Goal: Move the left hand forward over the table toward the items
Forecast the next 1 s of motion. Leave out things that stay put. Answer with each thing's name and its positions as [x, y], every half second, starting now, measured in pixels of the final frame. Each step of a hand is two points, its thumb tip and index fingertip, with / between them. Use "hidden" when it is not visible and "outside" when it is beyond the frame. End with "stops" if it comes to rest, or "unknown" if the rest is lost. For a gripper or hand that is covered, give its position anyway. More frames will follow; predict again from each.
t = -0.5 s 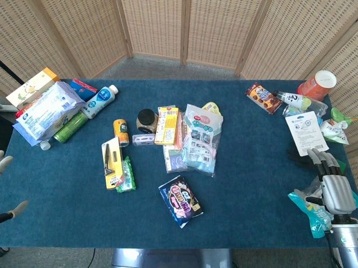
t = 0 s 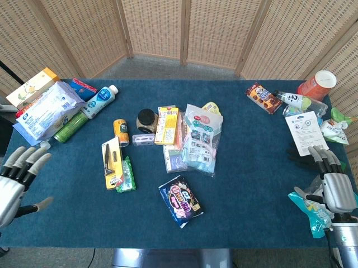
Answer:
left robot hand: [52, 199]/[50, 155] [102, 200]/[124, 172] [144, 203]/[177, 188]
right robot hand: [295, 188]/[310, 147] [298, 186]/[316, 145] [300, 184]/[320, 143]

